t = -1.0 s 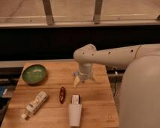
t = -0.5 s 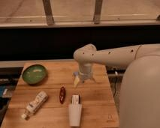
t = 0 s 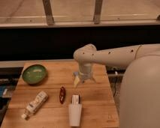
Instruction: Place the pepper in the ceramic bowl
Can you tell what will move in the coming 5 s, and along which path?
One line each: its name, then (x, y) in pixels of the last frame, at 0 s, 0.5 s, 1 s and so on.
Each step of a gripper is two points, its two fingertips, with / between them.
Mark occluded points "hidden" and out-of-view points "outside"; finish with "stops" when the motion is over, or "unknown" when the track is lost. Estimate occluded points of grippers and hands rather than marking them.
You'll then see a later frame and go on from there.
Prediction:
dark red pepper: (62, 95) (62, 95) (62, 95) (62, 95) (62, 95) (62, 95) (62, 95) (63, 95) (63, 95) (63, 93) (65, 85)
robot's right gripper: (77, 89)/(93, 84) (77, 89)/(93, 84) (77, 89)/(93, 84) (73, 91)/(89, 85) (67, 93)/(82, 85) (60, 96)/(75, 87) (54, 99)/(68, 89) (55, 100)/(69, 90) (57, 100)/(69, 92) (62, 97)/(66, 95) (66, 90)/(67, 90)

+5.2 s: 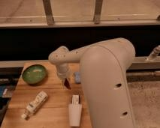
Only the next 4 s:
dark red pepper: (66, 82) (64, 74) (56, 70) (46, 69) (39, 68) (37, 69) (37, 69) (35, 72) (32, 77)
robot's right gripper: (66, 86)/(67, 85) (65, 77)/(66, 77) (57, 73)/(58, 73) (47, 72)/(48, 71) (39, 73)/(39, 72) (36, 74)/(40, 71) (32, 76)/(43, 68) stops

